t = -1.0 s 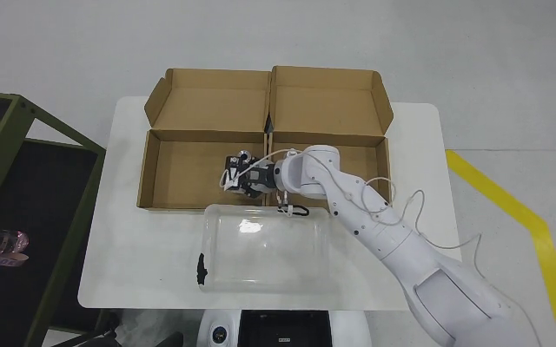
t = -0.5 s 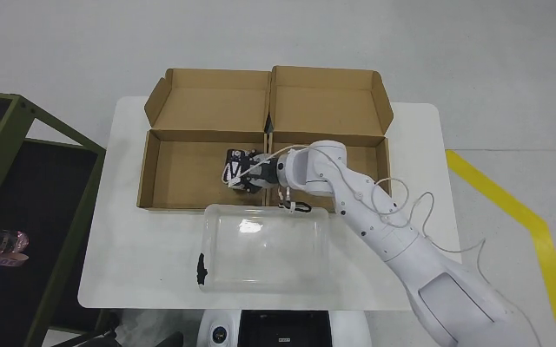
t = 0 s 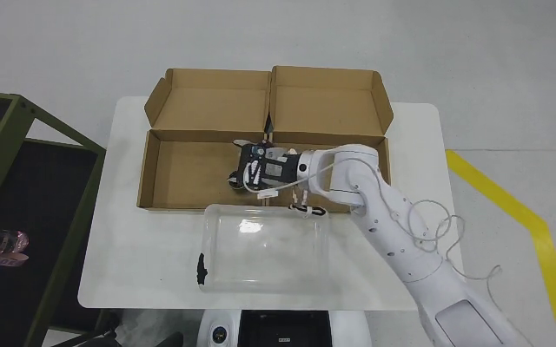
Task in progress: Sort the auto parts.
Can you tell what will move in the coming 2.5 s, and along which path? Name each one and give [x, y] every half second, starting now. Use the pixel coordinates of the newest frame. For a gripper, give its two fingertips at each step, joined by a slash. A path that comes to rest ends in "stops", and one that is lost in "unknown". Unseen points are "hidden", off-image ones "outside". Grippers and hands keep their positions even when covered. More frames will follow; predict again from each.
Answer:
robot's right gripper: [230, 182]/[238, 142] [267, 192]/[280, 143] [315, 195]/[342, 148] [364, 188]/[402, 151] [393, 195]/[444, 159] [400, 198]/[453, 162]

